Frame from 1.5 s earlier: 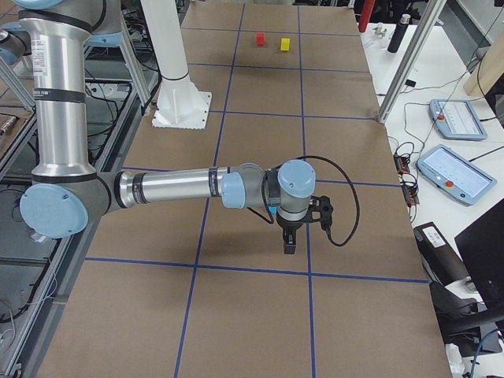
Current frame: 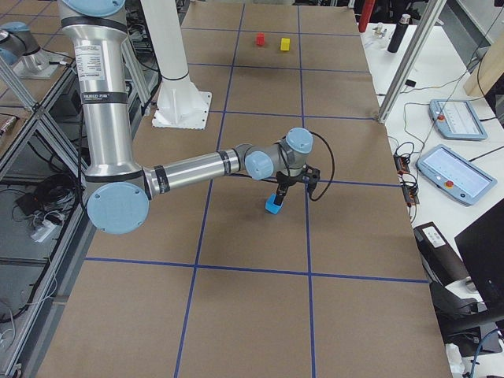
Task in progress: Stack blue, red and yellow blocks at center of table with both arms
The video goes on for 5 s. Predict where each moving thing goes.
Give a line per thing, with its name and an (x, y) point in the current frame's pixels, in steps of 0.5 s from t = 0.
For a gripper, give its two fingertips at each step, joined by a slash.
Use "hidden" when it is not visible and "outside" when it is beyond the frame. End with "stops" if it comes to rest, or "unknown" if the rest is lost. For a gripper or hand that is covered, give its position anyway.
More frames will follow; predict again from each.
blue block: (273, 205) (274, 205) (276, 203) (278, 198) (280, 178) (282, 142) (283, 108) (279, 108) (276, 108) stops
robot's right gripper: (284, 185)/(278, 203) (279, 192)/(273, 209) (275, 194)/(269, 211) (274, 197)/(270, 208) (286, 171)/(284, 181) (289, 126)/(289, 135) (280, 103)/(281, 110) (274, 103)/(274, 110) stops

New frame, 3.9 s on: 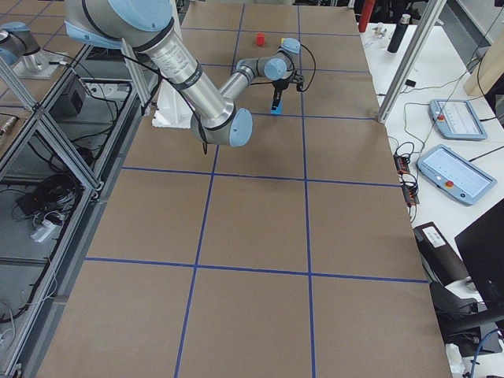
robot's left gripper: outside outside outside outside outside/(286, 0) (275, 9)/(274, 16) (266, 21)/(267, 28) (262, 30)/(262, 38) (259, 34)/(260, 42) stops
robot's right gripper: (274, 103)/(273, 109) (273, 104)/(272, 110) (273, 103)/(272, 111) (277, 94)/(276, 106) (297, 95)/(296, 109) (312, 115)/(312, 131) (313, 126)/(315, 142) (313, 129)/(315, 145) (312, 132)/(313, 148) stops

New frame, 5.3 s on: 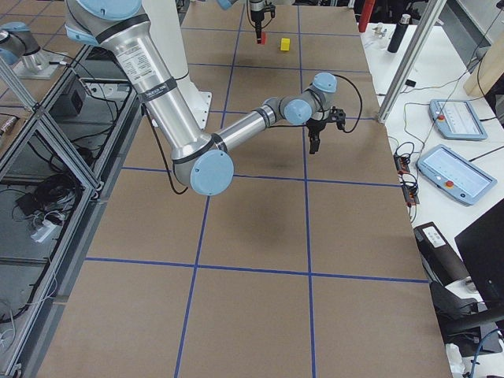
red block: (261, 38) (273, 49) (280, 72) (279, 86) (276, 96) (276, 98) (276, 99) stops
robot's left gripper: (260, 38)/(260, 43) (271, 48)/(272, 53) (277, 71)/(278, 78) (279, 89)/(280, 96) (275, 95)/(274, 101) (272, 97)/(271, 104) (273, 98)/(272, 105) (274, 99)/(273, 105) (275, 99)/(274, 105) (275, 96)/(274, 106) (279, 85)/(278, 95)
robot's right gripper: (310, 137)/(312, 153) (310, 138)/(312, 154) (313, 143)/(315, 159) (318, 163)/(321, 182) (317, 180)/(318, 200) stops

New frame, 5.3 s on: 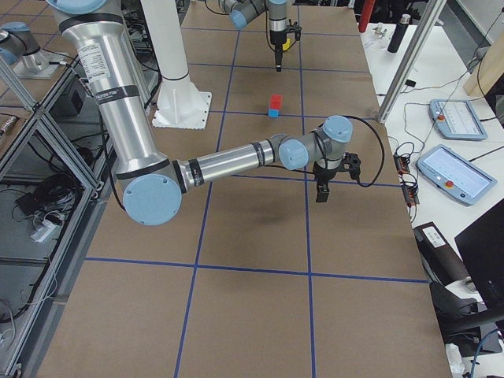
robot's left gripper: (280, 65)/(280, 74) (285, 30)/(283, 39) (285, 25)/(283, 33) (286, 30)/(284, 38) (287, 34)/(286, 42) (289, 37)/(289, 44) (290, 38)/(289, 45) (289, 39)/(288, 47) (288, 41)/(287, 49) (285, 44)/(285, 48) (290, 38)/(289, 42)

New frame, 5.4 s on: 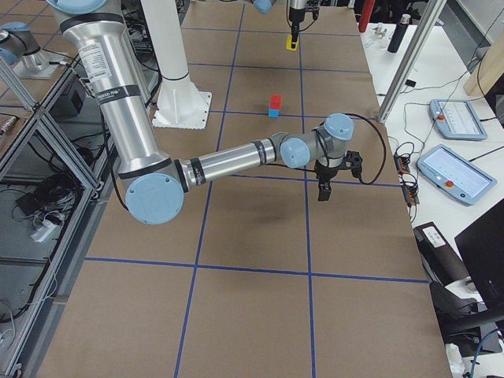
yellow block: (291, 43) (282, 72) (280, 88) (278, 91) stops
robot's left gripper: (294, 42)/(293, 47) (284, 71)/(284, 76) (282, 88)/(282, 94) (280, 91)/(280, 97) (279, 92)/(279, 98) (278, 91)/(278, 99) (279, 86)/(278, 96) (282, 60)/(281, 69) (284, 28)/(281, 37) (288, 5)/(285, 12) outside
robot's right gripper: (319, 179)/(321, 199) (319, 179)/(321, 199) (319, 179)/(321, 199) (318, 180)/(320, 200) (318, 180)/(320, 200) (318, 180)/(320, 200) (318, 180)/(320, 200) (318, 182)/(321, 202) (322, 192)/(326, 212) (324, 203)/(326, 225) (316, 215)/(315, 240)

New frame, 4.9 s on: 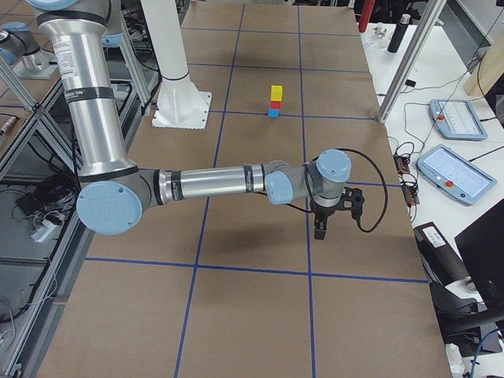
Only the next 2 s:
robot's right gripper: (319, 211)/(318, 235) (308, 222)/(307, 248) (292, 232)/(288, 258) (284, 230)/(281, 257) (287, 229)/(286, 256)

